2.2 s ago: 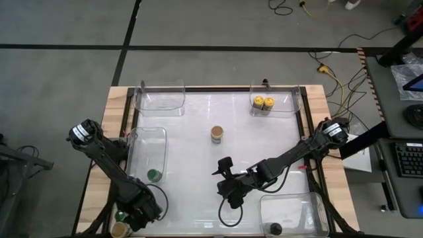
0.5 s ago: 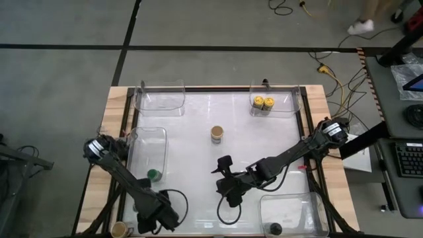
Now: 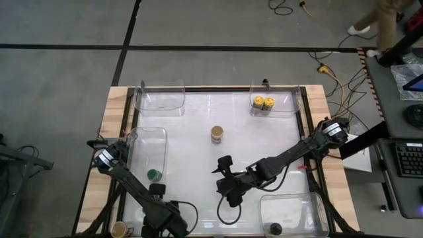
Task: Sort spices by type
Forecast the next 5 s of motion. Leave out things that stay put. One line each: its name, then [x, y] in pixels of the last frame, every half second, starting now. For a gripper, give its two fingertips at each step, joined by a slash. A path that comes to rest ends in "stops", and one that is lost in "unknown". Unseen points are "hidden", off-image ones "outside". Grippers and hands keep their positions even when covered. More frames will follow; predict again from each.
robot's left gripper: [150, 205]/[149, 215] [152, 204]/[150, 216] [156, 204]/[154, 217] [152, 195]/[156, 211] [144, 193]/[152, 207] [143, 197]/[151, 212] [143, 200]/[151, 216] [142, 200]/[151, 215] [142, 200]/[150, 215] [144, 203]/[150, 214] [144, 203]/[147, 212]

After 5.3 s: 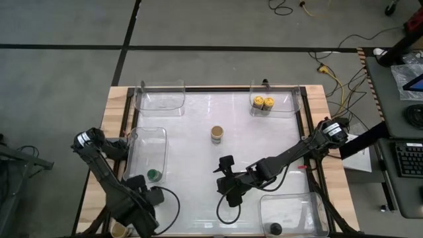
green-lidded spice jar: hidden hidden [148, 169] [146, 162] [145, 155] hidden hidden hidden hidden hidden hidden
robot's left gripper: [145, 197]/[147, 207] [152, 196]/[152, 208] [145, 172]/[145, 183] [137, 151]/[137, 160] [139, 149]/[140, 158] [138, 157]/[138, 166] [137, 164]/[136, 173] [143, 166]/[142, 175] [146, 169]/[145, 178] [147, 172]/[145, 181] [147, 171]/[146, 182]

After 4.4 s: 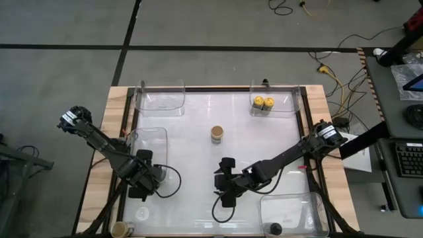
robot's left gripper: [147, 171]/[145, 181] [147, 172]/[145, 181] [147, 171]/[146, 182] [146, 169]/[146, 183] [154, 151]/[155, 164] [159, 148]/[160, 161] [160, 154]/[161, 167] [158, 156]/[159, 169] [156, 158]/[157, 170] [155, 157]/[156, 170] [153, 144]/[156, 157]
robot's right gripper: [214, 191]/[214, 174] [214, 191]/[214, 174] [214, 191]/[214, 174] [214, 191]/[214, 174] [214, 191]/[214, 174] [214, 191]/[214, 174] [214, 191]/[214, 174] [214, 191]/[214, 174] [214, 191]/[214, 174] [214, 190]/[214, 173] [216, 182]/[216, 164]

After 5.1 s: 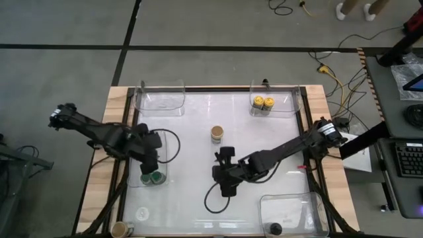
tan-lidded spice jar: [217, 134] [217, 134] [217, 134] [217, 134] [217, 134] [217, 134] [217, 134] [217, 134] [216, 135] [213, 137] [211, 140]
robot's left gripper: [155, 143]/[159, 156] [169, 151]/[172, 167] [175, 162]/[177, 177] [176, 163]/[179, 177] [180, 167]/[183, 181] [180, 167]/[183, 180] [180, 167]/[183, 181] [180, 167]/[183, 181] [180, 167]/[183, 181] [180, 167]/[183, 181] [181, 159]/[185, 173]
robot's right gripper: [216, 178]/[215, 161] [215, 138]/[219, 122] [214, 135]/[218, 121] [215, 137]/[221, 122] [216, 137]/[220, 123] [214, 137]/[218, 123] [214, 136]/[219, 121] [227, 139]/[231, 124] [224, 141]/[227, 126] [212, 145]/[214, 130] [211, 146]/[213, 131]

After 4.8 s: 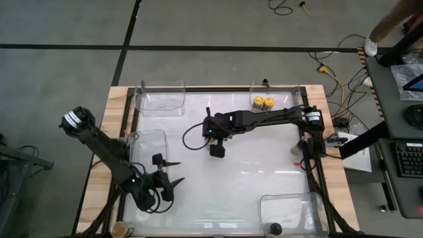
tan-lidded spice jar: [211, 140] [210, 141] [210, 141] [210, 141] [210, 141] [210, 141] [210, 141] [210, 140] [210, 139] [194, 119] [173, 91]
robot's left gripper: [181, 164]/[184, 178] [187, 149]/[190, 164] [203, 138]/[204, 154] [212, 130]/[212, 146] [215, 129]/[215, 145] [214, 129]/[214, 145] [214, 130]/[213, 145] [214, 131]/[213, 145] [213, 133]/[212, 143] [196, 112]/[196, 123] [172, 83]/[175, 94]
robot's right gripper: [211, 146]/[212, 132] [216, 148]/[218, 132] [228, 152]/[229, 135] [235, 153]/[236, 137] [237, 154]/[238, 138] [238, 154]/[239, 139] stops

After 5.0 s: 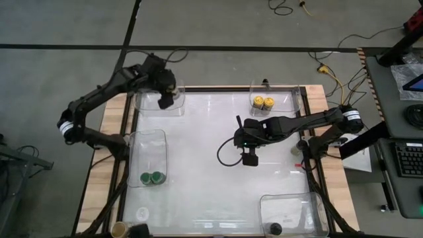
tan-lidded spice jar: [173, 91] [174, 94] [174, 97] [177, 101] [176, 103] [176, 105] [176, 105] [175, 105] [175, 105] hidden [175, 105]
robot's left gripper: [172, 83]/[175, 94] [173, 86]/[175, 96] [175, 91]/[176, 100] [177, 97]/[177, 106] [178, 97]/[178, 106] [177, 97]/[177, 107] [177, 97]/[176, 107] [177, 95]/[177, 105] [187, 87]/[187, 97] [193, 117]/[188, 129] [176, 160]/[171, 173]
robot's right gripper: [241, 153]/[242, 138] [241, 153]/[242, 138] [241, 154]/[242, 138] [242, 155]/[243, 139] [240, 155]/[241, 139] [240, 155]/[241, 139] [240, 155]/[241, 139] [241, 155]/[241, 139] [247, 151]/[249, 135] [246, 154]/[248, 138] [240, 165]/[241, 148]

